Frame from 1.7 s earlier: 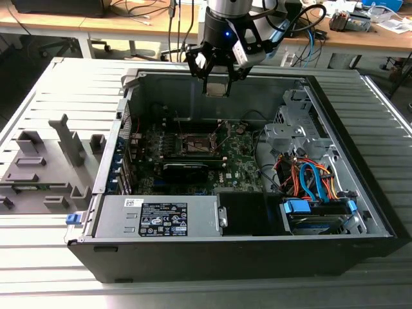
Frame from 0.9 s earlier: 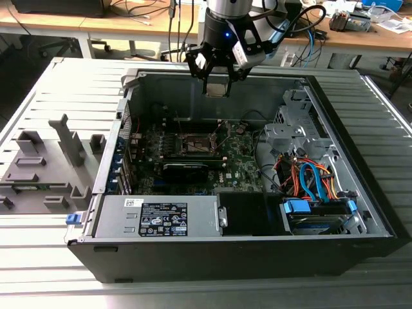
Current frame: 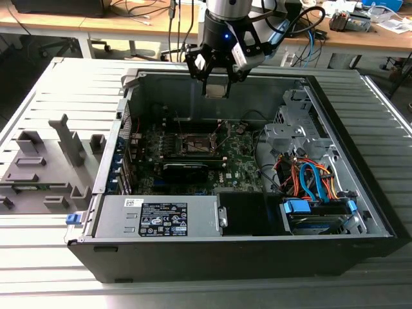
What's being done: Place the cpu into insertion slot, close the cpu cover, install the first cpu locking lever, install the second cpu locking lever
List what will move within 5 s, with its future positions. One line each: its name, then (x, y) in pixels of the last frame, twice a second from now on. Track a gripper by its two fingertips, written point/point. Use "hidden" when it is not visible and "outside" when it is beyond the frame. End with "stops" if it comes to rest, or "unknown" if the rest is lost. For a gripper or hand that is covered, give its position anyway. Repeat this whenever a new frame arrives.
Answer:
silver square CPU: (216, 91) (215, 92) (215, 93) (214, 94) (214, 94) (213, 95) (213, 96) stops
gripper: (225, 95)/(205, 94) (224, 95)/(204, 94) (223, 96)/(204, 95) (223, 97)/(204, 96) (223, 98)/(203, 97) (223, 99)/(203, 97) (222, 99)/(203, 98) (222, 100)/(202, 99) stops

